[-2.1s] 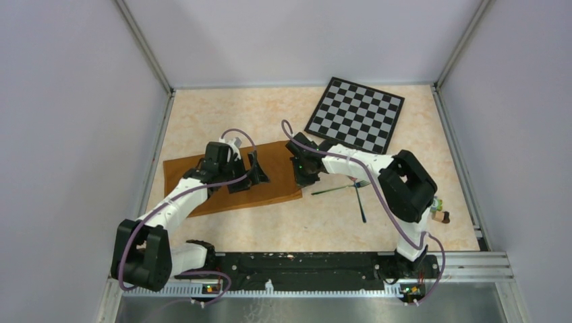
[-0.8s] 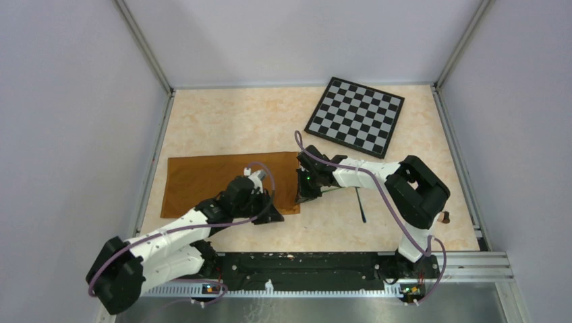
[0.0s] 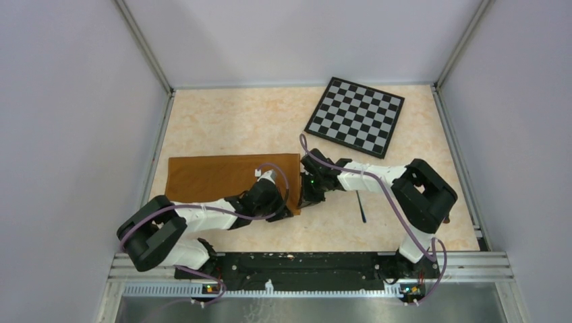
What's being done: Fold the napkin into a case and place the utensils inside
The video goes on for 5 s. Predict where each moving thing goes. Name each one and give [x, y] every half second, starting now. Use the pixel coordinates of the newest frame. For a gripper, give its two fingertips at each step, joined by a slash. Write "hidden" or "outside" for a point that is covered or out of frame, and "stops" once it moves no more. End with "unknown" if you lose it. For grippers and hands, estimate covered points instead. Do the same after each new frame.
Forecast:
brown cloth napkin: [232, 186] [232, 186] [232, 185] [232, 184] [235, 179] [236, 179] [237, 179] [241, 177] [275, 173] [290, 172] [278, 178]
robot's left gripper: [292, 214]/[292, 214] [292, 214]/[292, 214] [282, 211]/[283, 211] [266, 198]/[266, 198] [254, 179]/[257, 178] [246, 179]/[259, 174] [237, 174]/[253, 169] [231, 172]/[248, 168] [236, 177]/[253, 171] [234, 179]/[249, 170] [239, 194]/[248, 187]
robot's right gripper: [299, 206]/[299, 206] [298, 210]/[298, 210] [294, 202]/[304, 202] [290, 200]/[291, 200] [290, 181]/[303, 179] [288, 166]/[306, 161] [289, 172]/[305, 167] [295, 166]/[295, 166] [311, 151]/[311, 151] [343, 138]/[344, 138] [285, 150]/[285, 150]

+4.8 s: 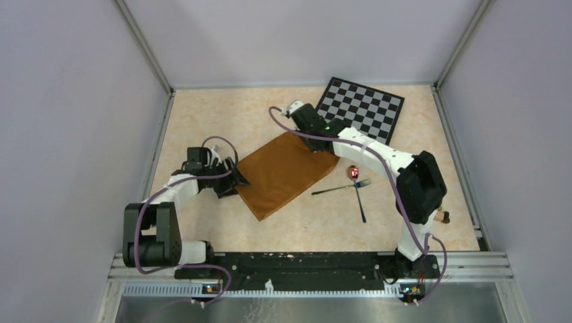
brown cloth napkin: [286, 173] [267, 184] [263, 190] [259, 194] [258, 195] [256, 195] [256, 192] [256, 192] [254, 193] [253, 190] [262, 177]
robot's left gripper: [238, 191]/[249, 183] [239, 194]/[247, 187] [236, 194]/[240, 191] [235, 194]/[238, 193] [237, 192]/[239, 190] [230, 188]/[236, 183] [230, 187]/[239, 181] [223, 169]/[234, 163] [194, 155]/[209, 148] [228, 171]/[240, 165] [245, 183]/[256, 177]
robot's right gripper: [316, 141]/[316, 141] [263, 174]/[263, 173] [251, 185]/[251, 185] [247, 197]/[247, 197] [255, 208]/[255, 208] [257, 197]/[267, 191] [268, 187]/[279, 186] [263, 197]/[270, 196] [207, 192]/[217, 192] [268, 197]/[274, 197] [282, 159]/[291, 156]

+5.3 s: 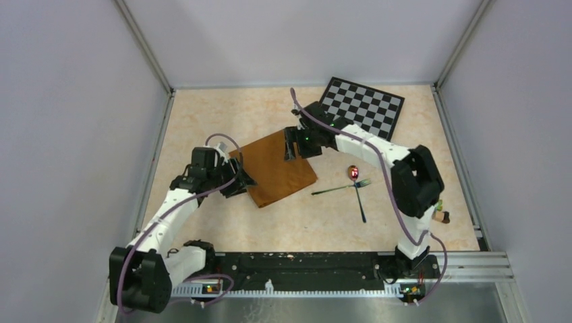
robot's left gripper: [247, 189]/[257, 184] [258, 213]/[267, 201] [258, 210]/[262, 204] [259, 208]/[259, 207] [259, 208]/[259, 208] [260, 208]/[260, 208] [261, 208]/[261, 208] [260, 208]/[260, 208] [259, 208]/[259, 208] [261, 199]/[261, 199] [260, 201]/[260, 201]
robot's right gripper: [286, 159]/[302, 157] [309, 165]/[323, 168] [310, 174]/[324, 178] [310, 179]/[318, 183] [310, 179]/[317, 184] [309, 179]/[319, 182] [311, 181]/[319, 183] [312, 181]/[319, 183] [313, 181]/[314, 181] [304, 176]/[304, 176] [306, 172]/[307, 172]

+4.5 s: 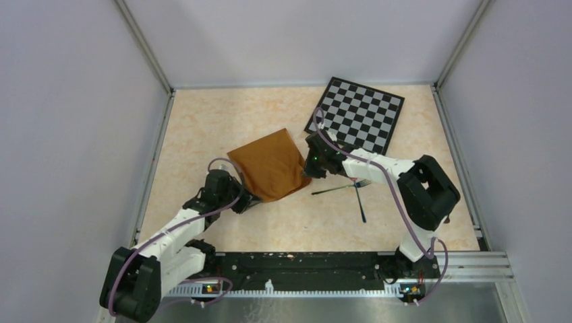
robot's left gripper: [261, 199]/[261, 199] [260, 201]/[260, 201] [261, 204]/[261, 204] [263, 198]/[263, 198] [263, 196]/[263, 196] [262, 195]/[262, 195] [262, 195]/[262, 195] [262, 195]/[262, 195] [262, 195]/[262, 195] [259, 189]/[259, 189] [222, 132]/[222, 132]
robot's right gripper: [303, 174]/[303, 174] [306, 173]/[308, 174] [300, 186]/[314, 193] [278, 185]/[288, 199] [277, 185]/[285, 200] [293, 180]/[297, 189] [302, 176]/[305, 183] [306, 179]/[308, 184] [309, 179]/[310, 182] [306, 165]/[307, 165] [270, 109]/[270, 109]

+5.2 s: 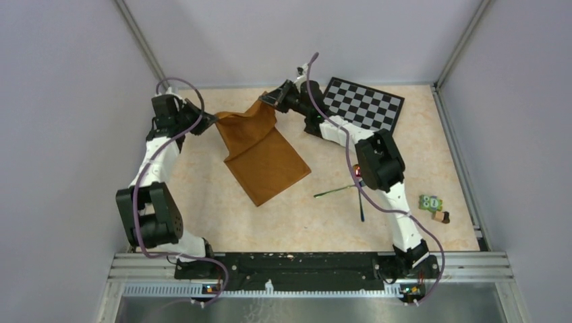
brown cloth napkin: [261, 153] [257, 151] [260, 156] [265, 165] [267, 169] [267, 169] [265, 166] [260, 158] [260, 144] [264, 149] [266, 154]
robot's left gripper: [217, 118]/[217, 118] [205, 103]/[205, 103] [226, 130]/[226, 130] [250, 184]/[250, 184] [260, 198]/[260, 198] [265, 209]/[265, 209] [261, 192]/[261, 192] [218, 126]/[218, 126] [216, 93]/[216, 93] [224, 115]/[224, 115] [248, 159]/[248, 159]
robot's right gripper: [260, 98]/[260, 98] [254, 91]/[255, 91] [261, 113]/[261, 114] [277, 144]/[277, 144] [289, 157]/[289, 157] [294, 161]/[294, 161] [290, 153]/[290, 153] [268, 111]/[269, 111] [270, 98]/[270, 98] [270, 102]/[270, 102] [282, 136]/[282, 136]

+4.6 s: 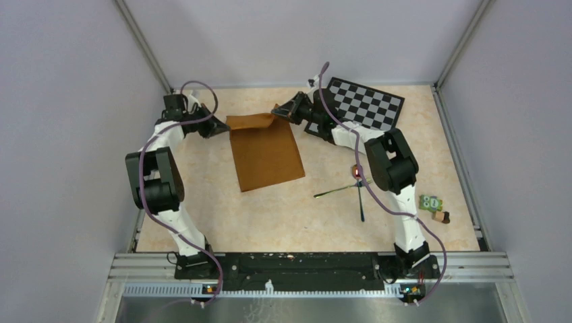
brown cloth napkin: [265, 152] [266, 154] [266, 157] [266, 158] [266, 158] [266, 158] [266, 158] [267, 160] [270, 161] stops
robot's left gripper: [230, 127]/[230, 127] [248, 164]/[248, 164] [246, 183]/[246, 183] [244, 187]/[244, 187] [245, 191]/[245, 191] [245, 193]/[247, 191] [241, 186]/[245, 183] [255, 182]/[255, 182] [252, 189]/[252, 188] [252, 189]/[252, 189] [247, 188]/[253, 185]
robot's right gripper: [272, 111]/[272, 111] [283, 140]/[283, 140] [289, 156]/[290, 156] [289, 157]/[289, 157] [290, 160]/[290, 160] [291, 164]/[291, 164] [292, 165]/[292, 165] [291, 173]/[291, 173] [299, 168]/[307, 169] [289, 170]/[296, 169] [301, 174]/[308, 175]

